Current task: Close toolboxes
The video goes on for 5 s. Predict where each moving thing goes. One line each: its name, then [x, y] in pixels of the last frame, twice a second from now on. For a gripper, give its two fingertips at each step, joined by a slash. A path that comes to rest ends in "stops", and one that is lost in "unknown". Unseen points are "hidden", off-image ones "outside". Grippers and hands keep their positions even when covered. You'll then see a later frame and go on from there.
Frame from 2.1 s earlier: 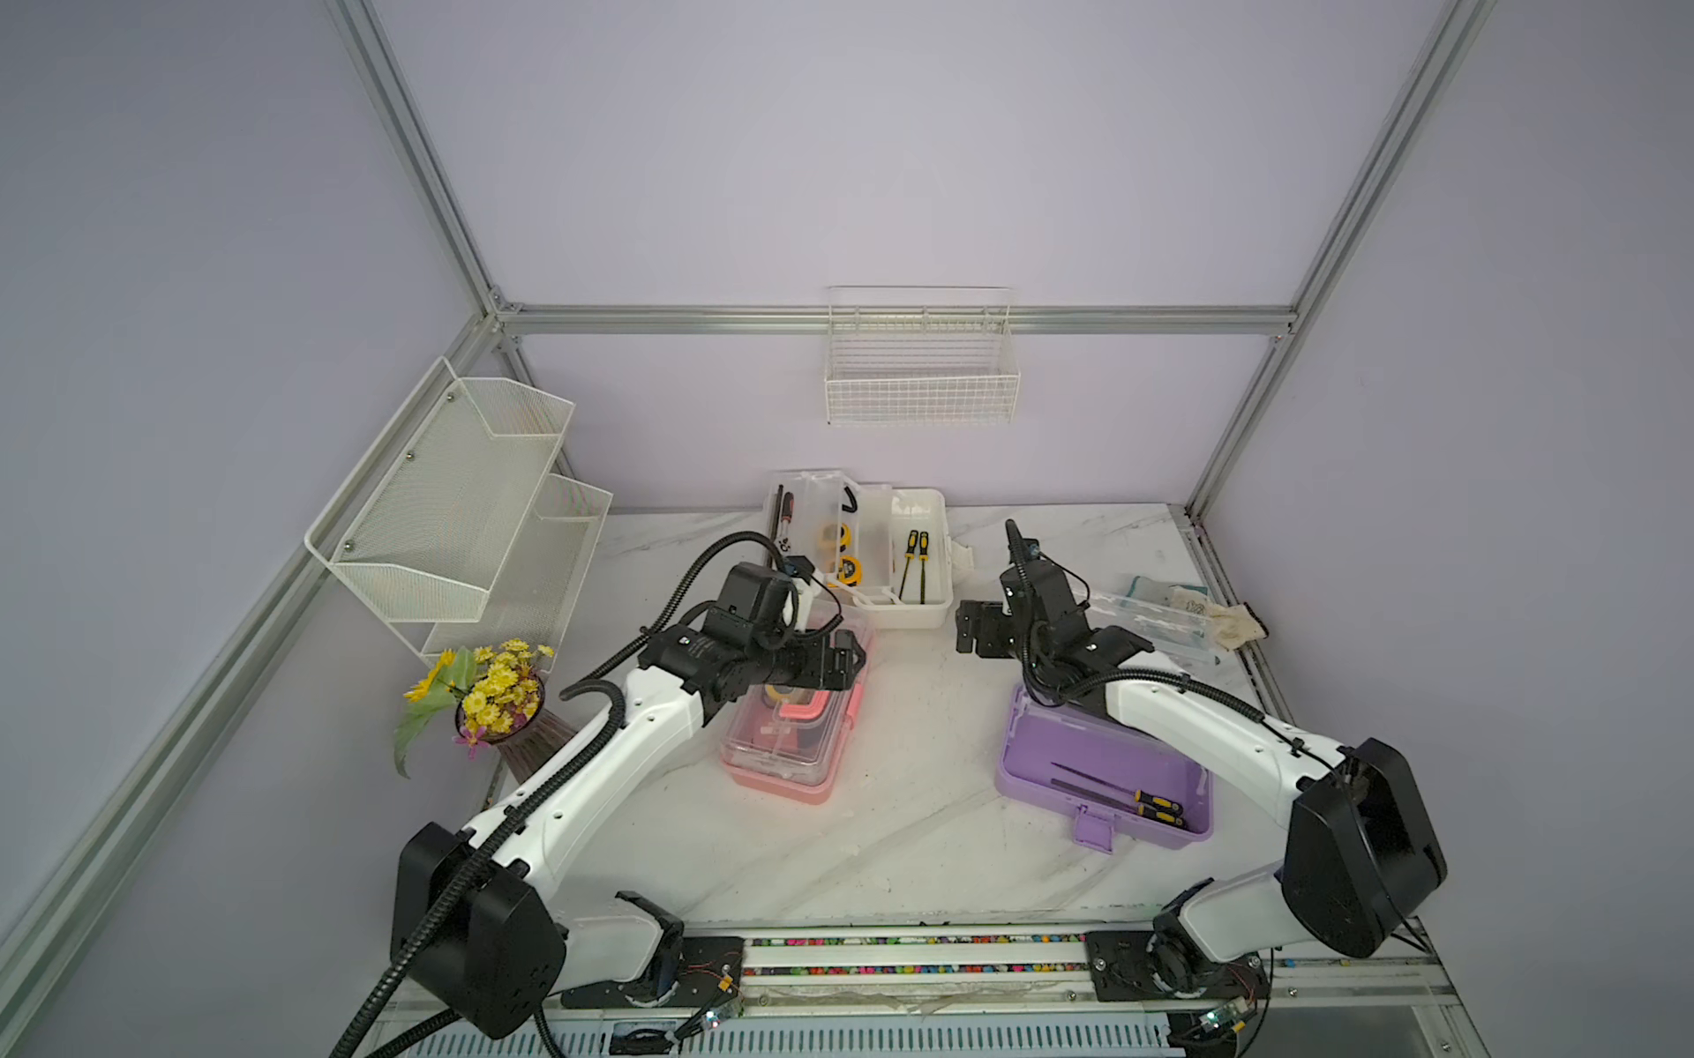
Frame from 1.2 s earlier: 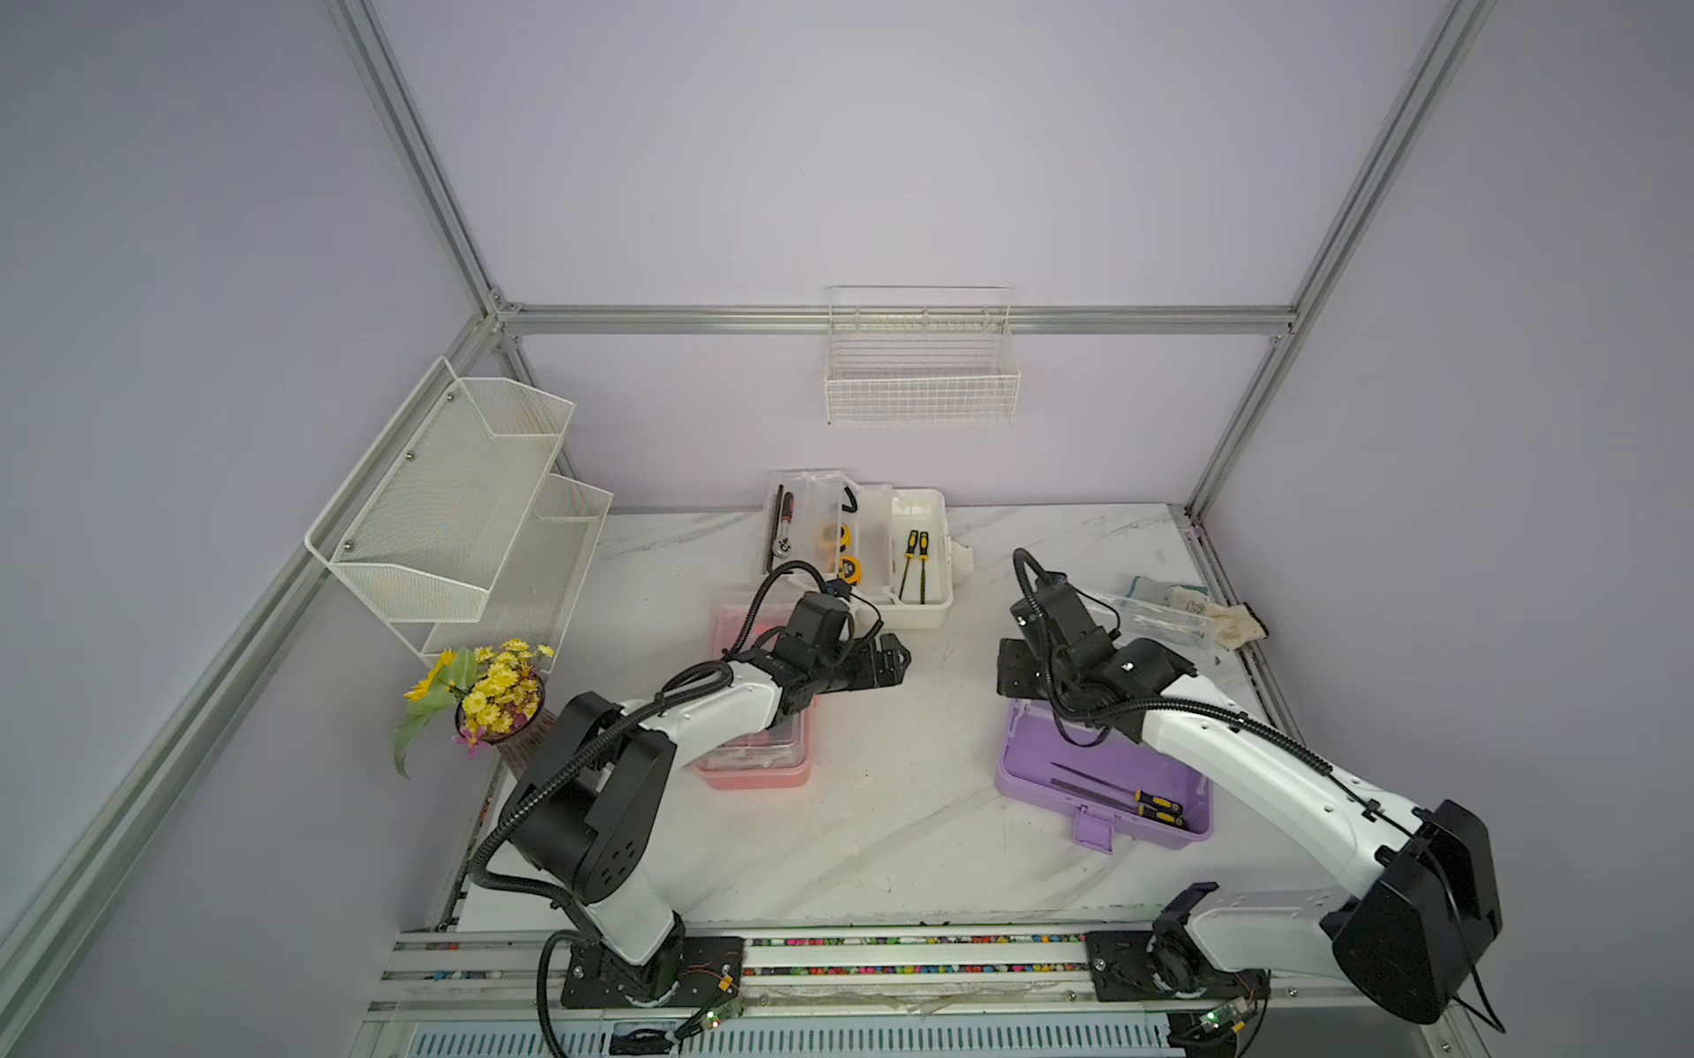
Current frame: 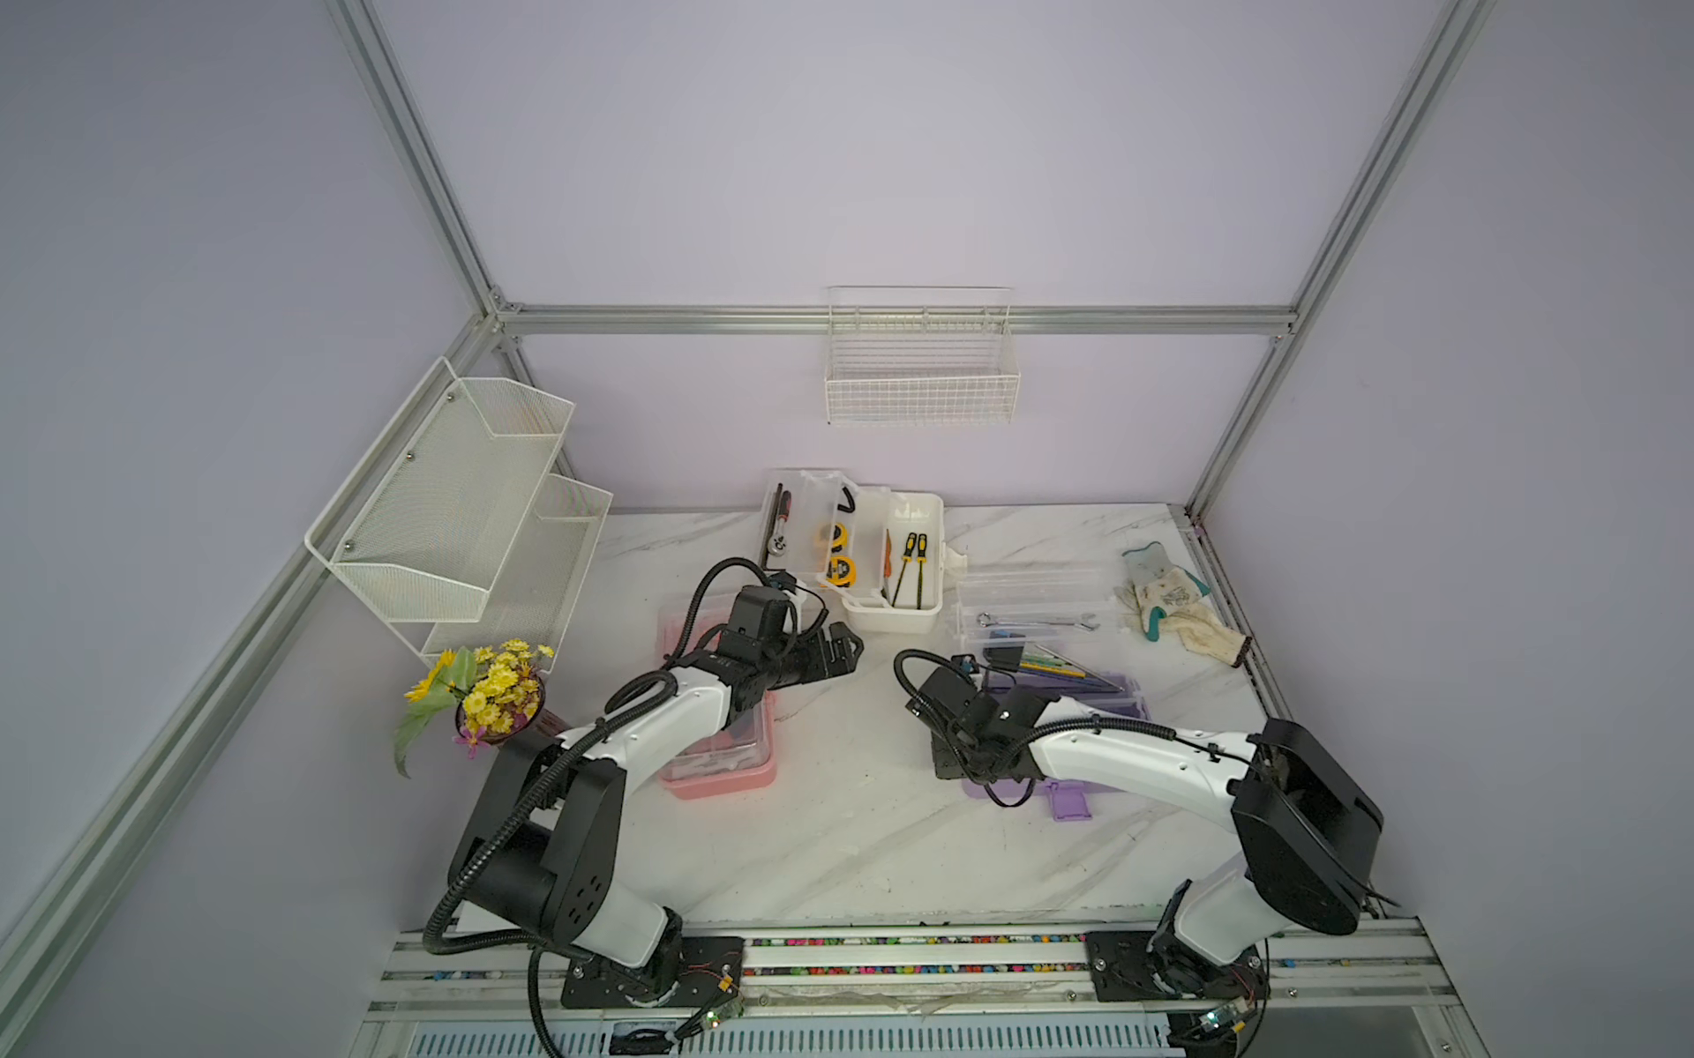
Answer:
purple toolbox: [1048, 690] [1009, 717] [1014, 717] [1014, 717] [1014, 717] [1008, 719] [1000, 722] [1000, 722] [984, 723] [957, 723] [956, 717]
robot's left gripper: [808, 658]/[860, 645] [814, 657]/[865, 644] [833, 672]/[881, 656] [839, 669]/[885, 651] [838, 626]/[881, 604] [840, 604]/[883, 582] [836, 636]/[878, 613] [860, 638]/[897, 611] [867, 635]/[904, 607] [821, 598]/[859, 570] [807, 598]/[846, 570]
robot's right gripper: [953, 753]/[963, 752] [898, 787]/[934, 777] [907, 656]/[941, 652] [1022, 573]/[1053, 578] [1074, 592]/[1098, 600] [1040, 617]/[1060, 623] [1029, 616]/[1046, 621] [1023, 620]/[1040, 626] [1013, 620]/[1025, 621] [1006, 625]/[1009, 625] [1019, 599]/[1022, 599]

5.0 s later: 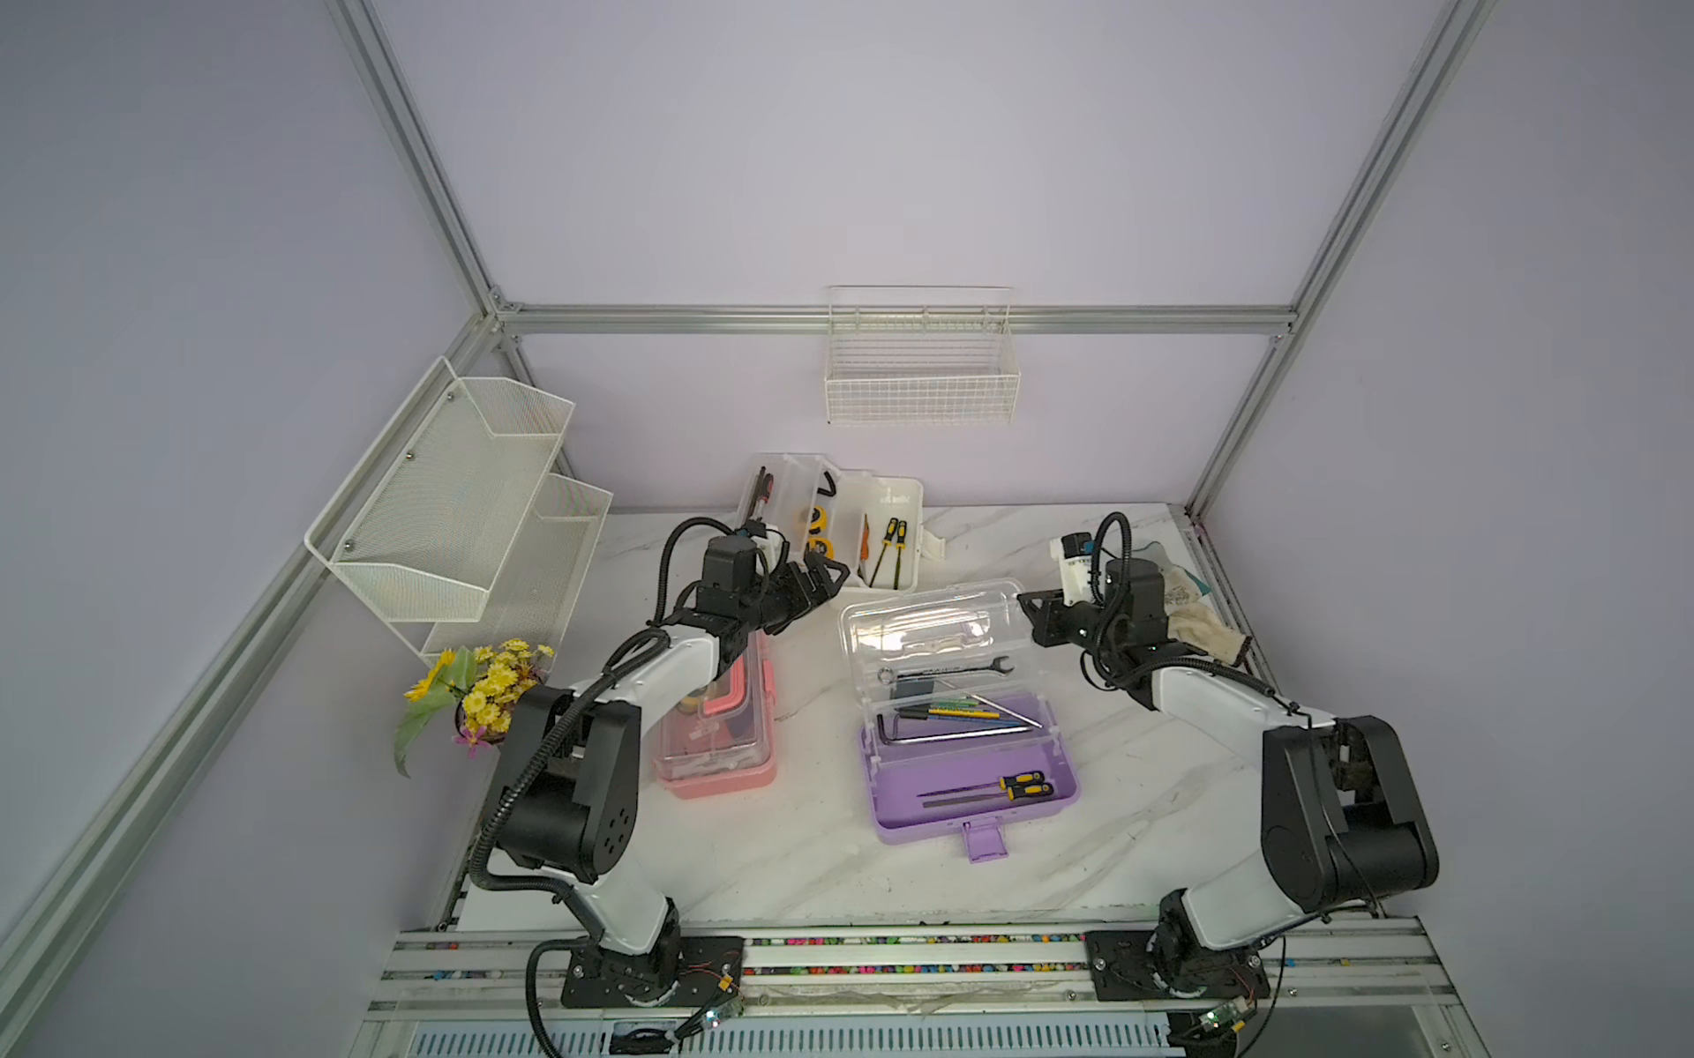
purple toolbox: [956, 717] [952, 710] [949, 696] [955, 689] stops
robot's left gripper: [807, 598]/[846, 571] [840, 611]/[872, 584] [845, 607]/[870, 578] [863, 607]/[885, 580] [871, 599]/[889, 574] [880, 600]/[899, 576] [883, 602]/[901, 578] [925, 627]/[945, 606] [924, 626]/[944, 605] [918, 616]/[946, 598] [917, 626]/[961, 619]
robot's right gripper: [1019, 598]/[1021, 598] [1005, 586]/[1007, 585] [981, 562]/[987, 560] [991, 538]/[1019, 530] [1032, 546]/[1061, 548] [1048, 670]/[1075, 684] [1021, 718]/[1042, 736] [1006, 700]/[1022, 714] [1020, 682]/[1042, 697] [1037, 708]/[1058, 722] [1044, 738]/[1060, 749]

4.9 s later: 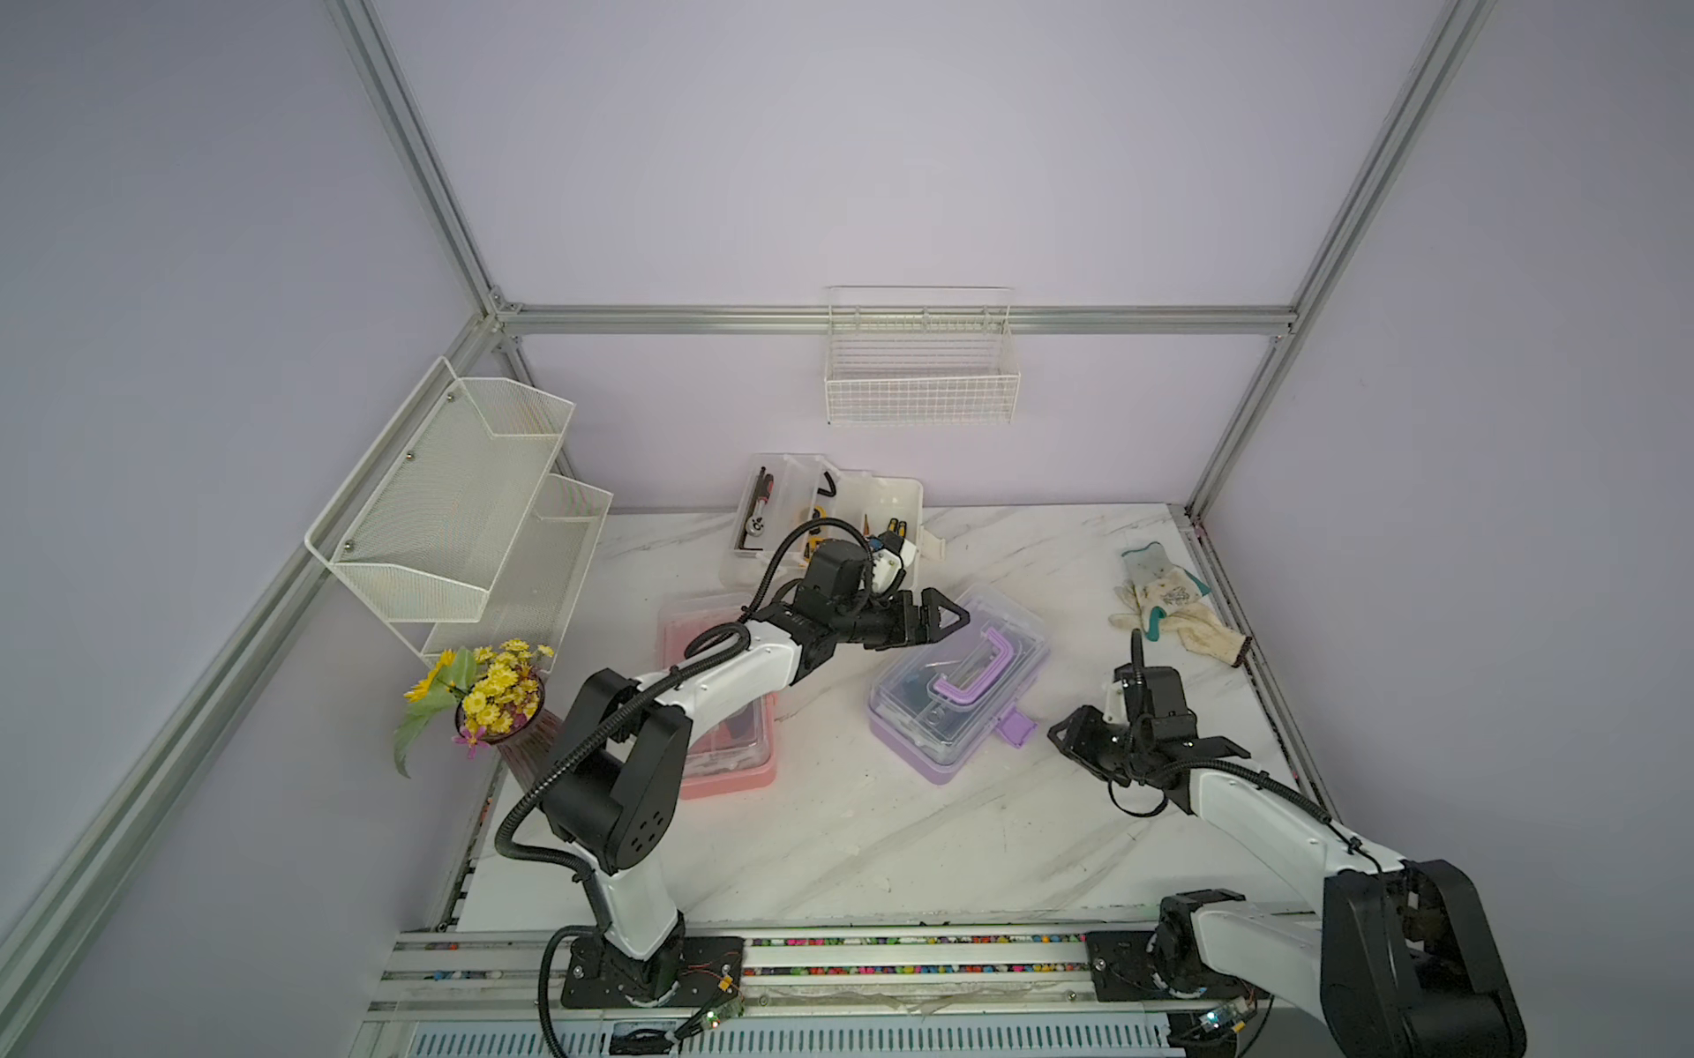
robot's left gripper: [925, 624]/[965, 616] [896, 618]/[947, 617] [895, 634]/[946, 632] stops
robot's right gripper: [1049, 733]/[1067, 745] [1026, 726]/[1040, 735] [1020, 714]/[1032, 722] [1021, 710]/[1033, 718] [1014, 706]/[1029, 716] [1011, 698]/[1026, 709] [1010, 703]/[1021, 713] [1005, 700]/[1016, 711] [1002, 700]/[1012, 711] [998, 695]/[1007, 707] [994, 691]/[1003, 701]

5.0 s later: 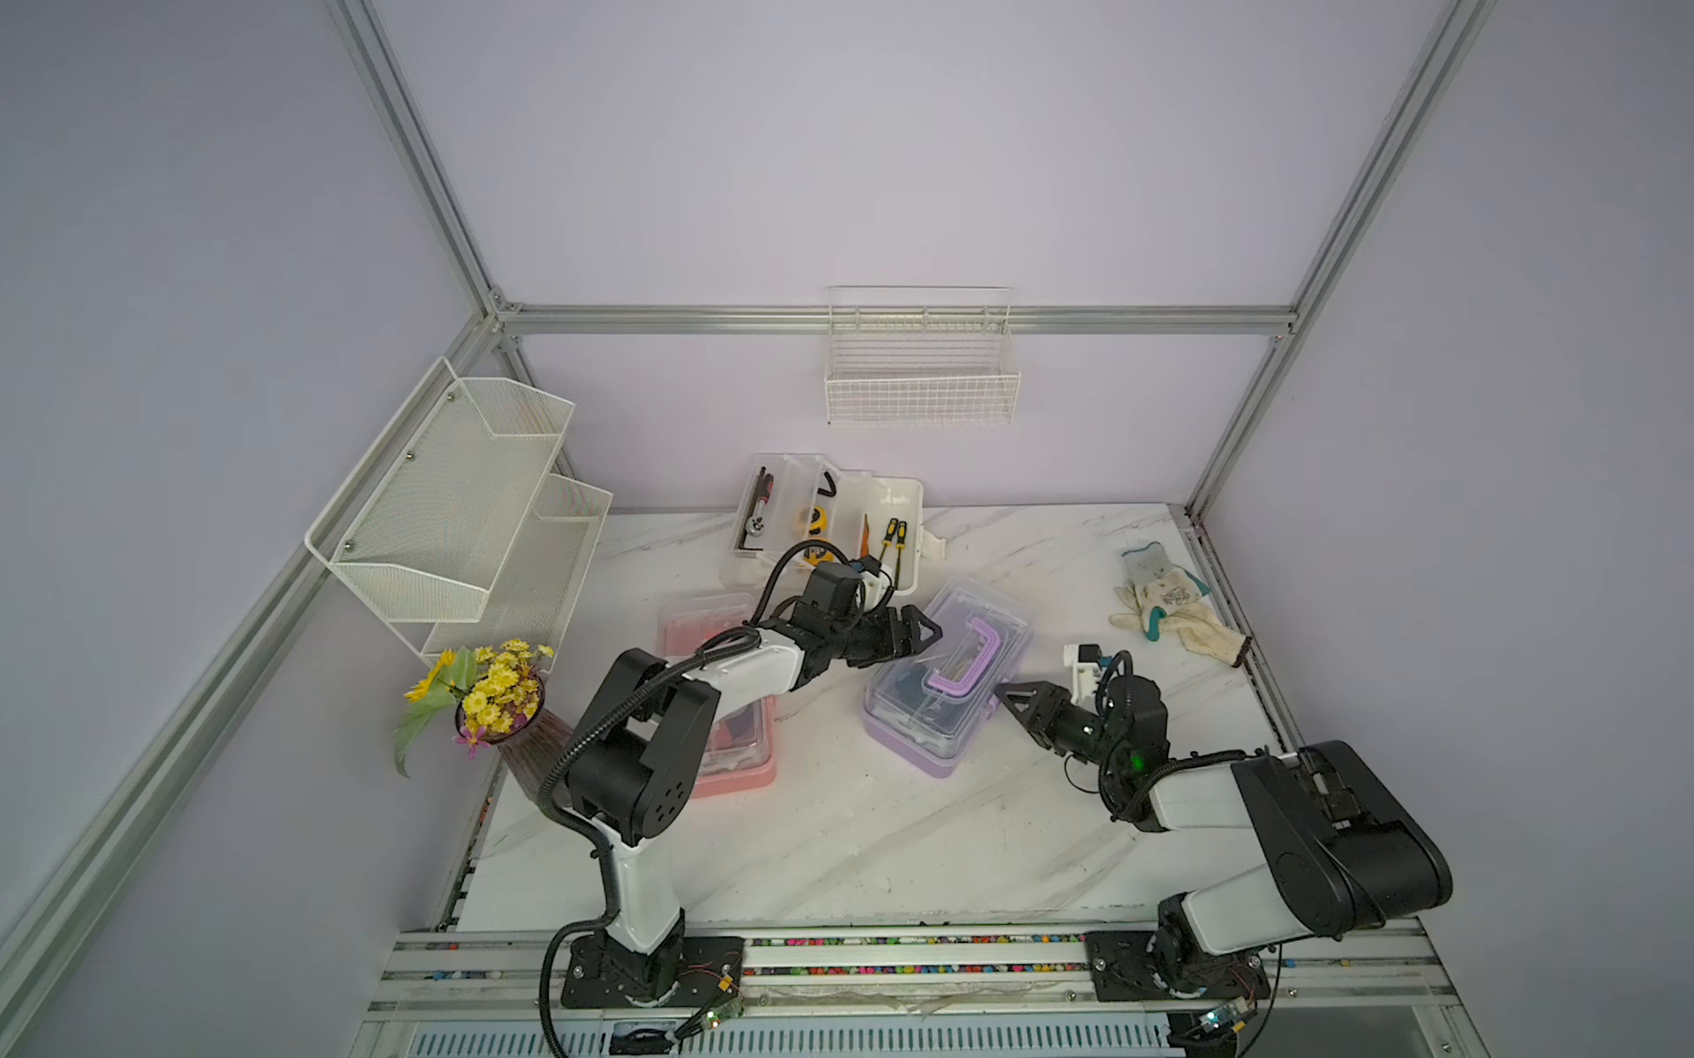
purple toolbox: [948, 677] [948, 677] [948, 677] [948, 677] [957, 674] [1011, 652] [1032, 643] [1031, 641] [1024, 626] [1019, 587] [1021, 583]
robot's left gripper: [906, 649]/[944, 639] [895, 649]/[936, 635] [817, 594]/[869, 584] [746, 617]/[801, 599] [756, 620]/[808, 602] [768, 619]/[818, 601] [802, 632]/[853, 619] [809, 625]/[860, 613] [825, 640]/[876, 629] [859, 583]/[913, 580] [888, 567]/[932, 572]
robot's right gripper: [994, 691]/[1002, 701] [1005, 662]/[1020, 670] [915, 647]/[940, 641] [864, 695]/[898, 673] [872, 691]/[905, 672] [955, 636]/[992, 628] [1022, 604]/[1077, 620] [1058, 622]/[1093, 653] [1060, 598]/[1080, 619] [1068, 538]/[1084, 553] [1077, 511]/[1117, 539]

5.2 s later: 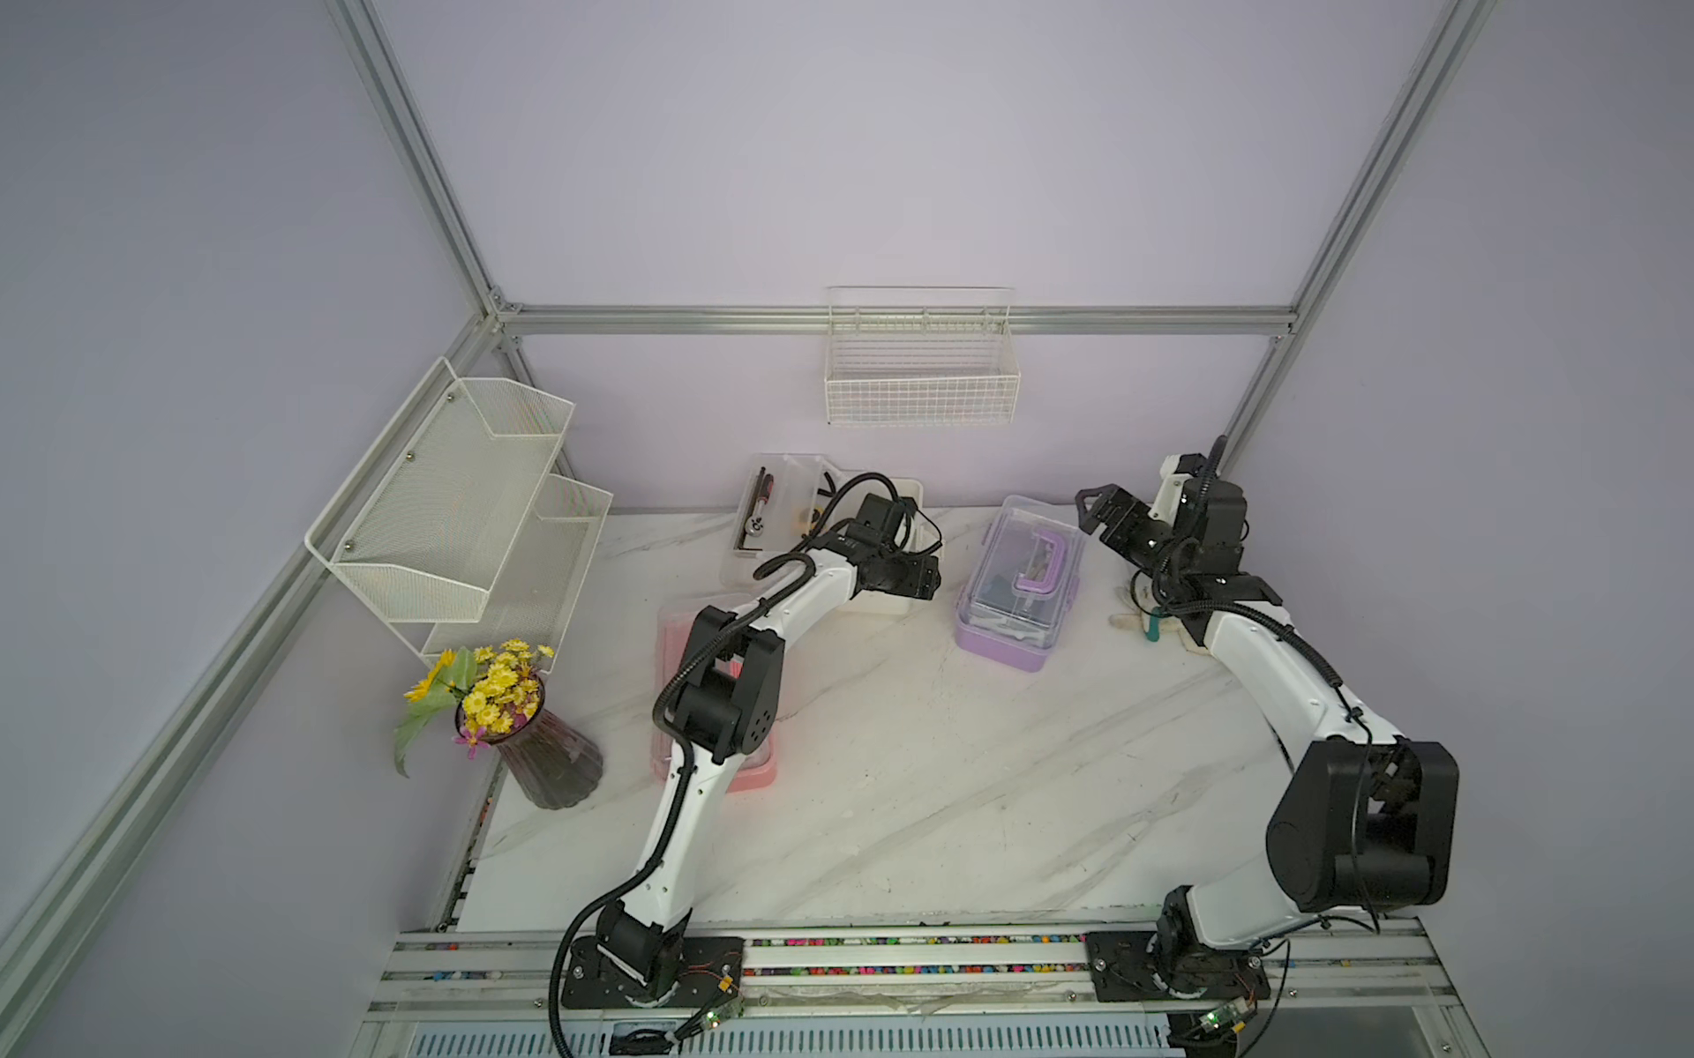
purple toolbox: [1022, 582] [1022, 582] [1025, 584] [1046, 591] [1076, 599] [1077, 600] [1077, 600] [1078, 600] [1083, 599] [1090, 597] [1096, 595]
white toolbox: [831, 532] [834, 532] [851, 560] [880, 608] [913, 650] [924, 664] [924, 664] [924, 664] [928, 666] [938, 672] [948, 680]
robot's left gripper: [899, 573]/[939, 580] [914, 582]/[939, 587] [928, 634]/[952, 639] [930, 696]/[955, 702] [965, 753]/[996, 762] [911, 646]/[957, 649] [781, 595]/[826, 583] [758, 589]/[803, 577] [749, 585]/[796, 573] [770, 607]/[813, 600] [788, 654]/[823, 649]
robot's right gripper: [1080, 494]/[1123, 523] [1080, 517]/[1120, 548] [1067, 527]/[1106, 556] [1057, 535]/[1097, 563] [1021, 553]/[1068, 574] [1021, 554]/[1067, 574] [975, 630]/[1012, 640] [993, 700]/[1032, 724] [988, 716]/[1005, 728] [1039, 706]/[1057, 718] [1049, 705]/[1068, 716]

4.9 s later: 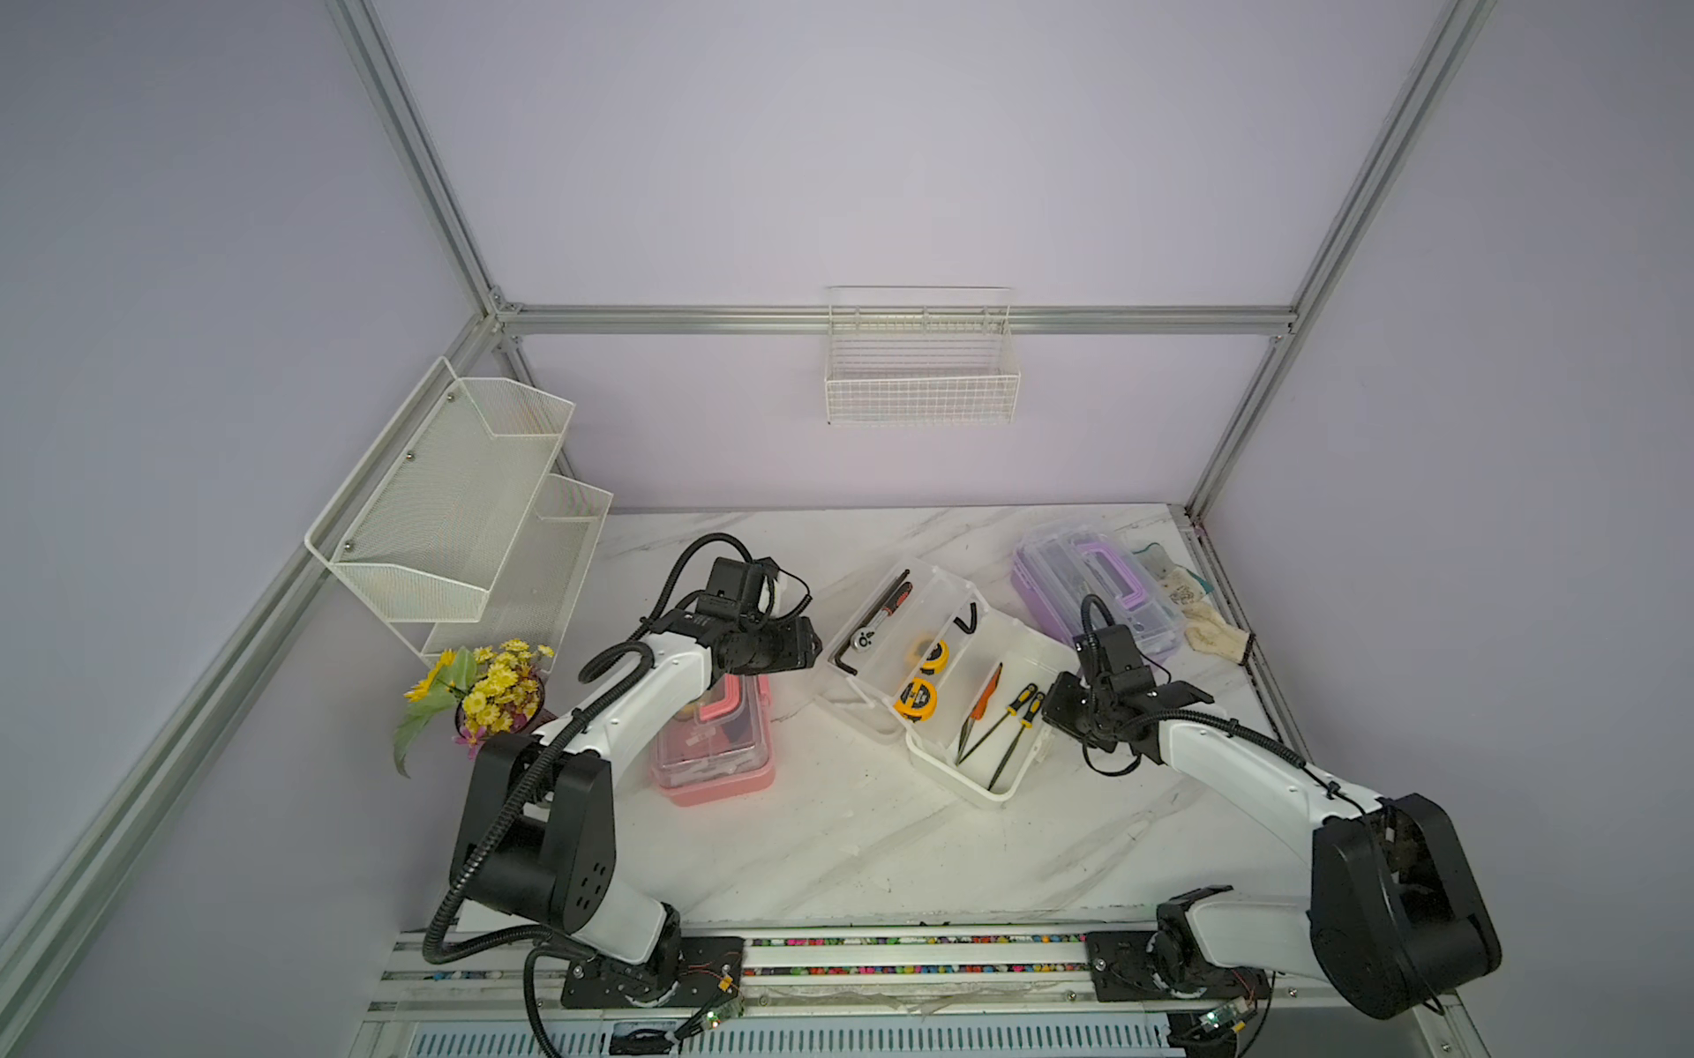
robot's left gripper: [785, 652]/[821, 647] [797, 671]/[828, 668] [801, 685]/[831, 684] [805, 704]/[834, 703] [831, 714]/[847, 713] [838, 701]/[839, 701] [829, 697]/[831, 697] [807, 661]/[810, 661] [823, 640]/[826, 641] [881, 638]/[885, 641] [957, 677]/[975, 691]
robot's right gripper: [1049, 705]/[1067, 716] [1052, 707]/[1071, 718] [1065, 701]/[1085, 711] [1088, 698]/[1107, 707] [1085, 699]/[1105, 709] [1080, 698]/[1099, 708] [1080, 688]/[1096, 697] [1065, 710]/[1074, 716] [1029, 714]/[1037, 720] [1012, 711]/[1020, 717] [1006, 697]/[1014, 703]

